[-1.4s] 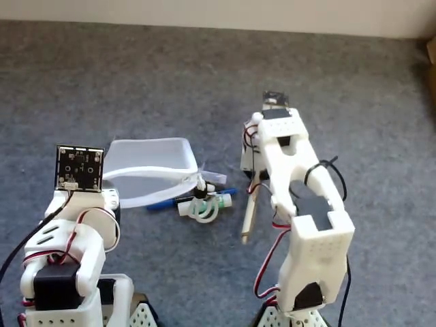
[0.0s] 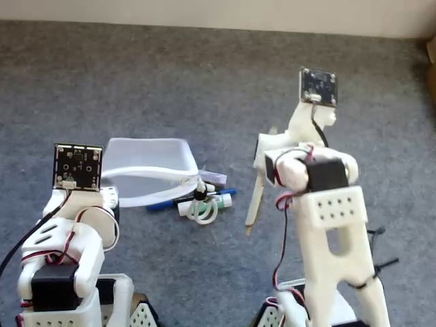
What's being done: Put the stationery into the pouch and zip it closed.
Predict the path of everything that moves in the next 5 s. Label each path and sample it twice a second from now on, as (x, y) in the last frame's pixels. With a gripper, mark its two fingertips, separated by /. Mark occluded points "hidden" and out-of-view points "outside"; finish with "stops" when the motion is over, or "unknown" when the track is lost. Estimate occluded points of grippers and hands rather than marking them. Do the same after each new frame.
translucent white zip pouch: (149, 171) (147, 158) (146, 145) (146, 138) (146, 138) (146, 138) (146, 139) (145, 139) (145, 140) (146, 139) (125, 136)
beige pen: (261, 181) (248, 155) (236, 130) (218, 112) (191, 107) (164, 102) (147, 103) (142, 113) (138, 123) hidden hidden
left gripper: (99, 189)/(106, 189) (99, 171)/(105, 169) (99, 153)/(105, 149) (99, 142)/(104, 137) (99, 142)/(104, 137) (99, 142)/(104, 137) (99, 142)/(104, 138) (99, 143)/(104, 138) (99, 143)/(104, 138) (99, 143)/(104, 138) (78, 143)/(82, 137)
right gripper: (264, 146)/(276, 149) (252, 124)/(267, 126) (241, 101)/(258, 104) (222, 86)/(240, 88) (193, 82)/(211, 83) (163, 79)/(181, 77) (141, 82)/(159, 78) (132, 96)/(147, 90) (122, 109)/(135, 102) (125, 113)/(144, 94) (143, 114)/(169, 96)

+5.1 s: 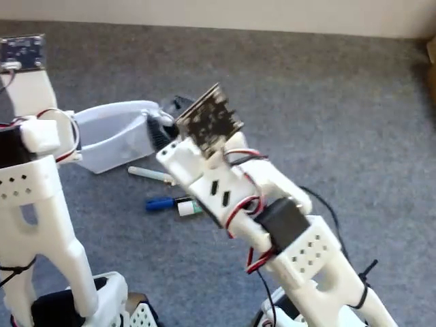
translucent white zip pouch: (120, 135) (110, 136) (100, 138) (90, 140) (87, 144) (83, 149) (80, 153) stops
blue marker: (191, 199) (191, 199) (191, 199) (191, 199) (191, 199) (191, 199) (191, 200) (191, 203) (191, 208) (192, 213) (192, 213)
green and white glue stick: (205, 205) (205, 205) (205, 205) (205, 205) (205, 205) (205, 206) (205, 206) (205, 210) (206, 216) (206, 221) (206, 221)
left gripper: (72, 142)/(77, 137) (63, 147)/(67, 141) (54, 151)/(57, 145) (45, 155)/(47, 149) (43, 160)/(45, 153) (41, 165)/(44, 158) (40, 170)/(42, 163) stops
right gripper: (148, 114)/(174, 97) (169, 129)/(194, 113) (190, 144)/(213, 129) (211, 158)/(232, 146) (206, 167)/(228, 154) (202, 175)/(223, 162) (198, 184)/(219, 170) (206, 193)/(221, 175) (211, 199)/(222, 181) (210, 195)/(219, 184) (203, 179)/(214, 169)

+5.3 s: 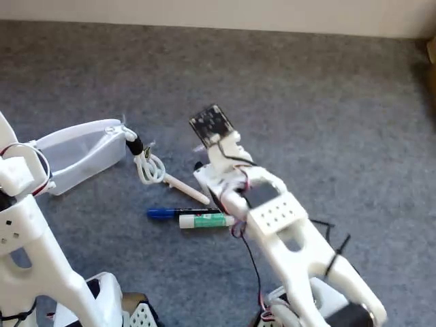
translucent white zip pouch: (80, 155) (83, 155) (85, 156) (87, 156) stops
small lilac rectangular case: (210, 151) (179, 145) (148, 139) (116, 132) (94, 126) (92, 127) (92, 127) (94, 125) (85, 131) (85, 133) (84, 134)
left gripper: (41, 171)/(44, 164) (44, 171)/(47, 164) (47, 170)/(49, 163) (50, 170)/(52, 163) stops
right gripper: (198, 165)/(211, 154) (166, 154)/(182, 143) (134, 144)/(154, 133) (102, 134)/(125, 122) (79, 125)/(99, 113) (77, 126)/(96, 114) (77, 126)/(96, 114) (80, 124)/(103, 111) (80, 123)/(102, 103) (77, 131)/(90, 118) (91, 139)/(99, 132)

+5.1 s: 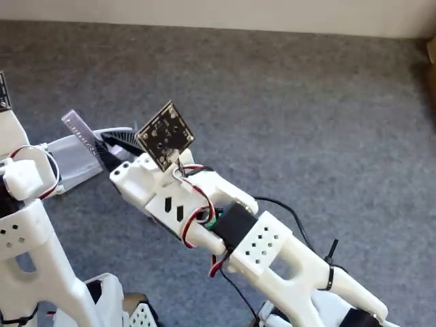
translucent white zip pouch: (89, 158) (91, 157) (91, 157) (91, 157) (82, 155) stops
pastel blue and pink pen: hidden hidden hidden (172, 181) (172, 181) (172, 180) (175, 176) (179, 172) (187, 173) (202, 180) (217, 188)
left gripper: (51, 172)/(54, 165) (52, 172)/(54, 165) (52, 172)/(54, 165) (52, 172)/(54, 165) (44, 170)/(47, 164) stops
right gripper: (95, 141)/(102, 134) (97, 136)/(104, 131) (114, 123)/(120, 119) (155, 155)/(163, 149) (187, 186)/(196, 179) (191, 195)/(203, 185) (191, 194)/(202, 186) (192, 194)/(202, 186) (197, 192)/(208, 185) (210, 190)/(224, 181) (223, 187)/(240, 177)

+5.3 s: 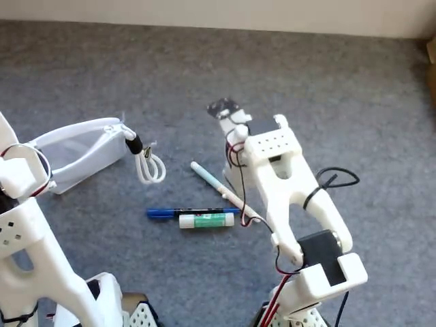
pastel blue and pink pen: (226, 193) (225, 193) (225, 193) hidden hidden hidden (225, 198) (215, 202) (188, 182) (143, 156) (91, 140)
right gripper: (231, 185)/(249, 175) (206, 180)/(226, 168) (205, 188)/(223, 176) (208, 190)/(223, 180) (209, 188)/(222, 179) (210, 186)/(221, 179) (208, 181)/(218, 174) (194, 183)/(205, 175) (163, 167)/(176, 158) (118, 146)/(133, 134) (69, 133)/(84, 119)

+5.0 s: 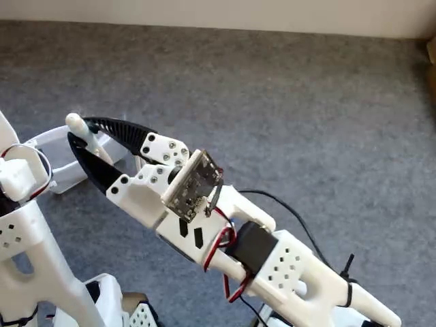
pastel blue and pink pen: (91, 140) (80, 124) (80, 121) (89, 131) (94, 138) (94, 138) (94, 138) hidden hidden hidden hidden
right gripper: (69, 133)/(84, 119) (63, 120)/(81, 104) (63, 115)/(78, 102) (74, 128)/(87, 115) (77, 135)/(89, 122) (77, 135)/(89, 122) (77, 134)/(90, 120) (82, 135)/(96, 113) (96, 147)/(108, 126) (107, 159)/(119, 136) (114, 170)/(127, 146)

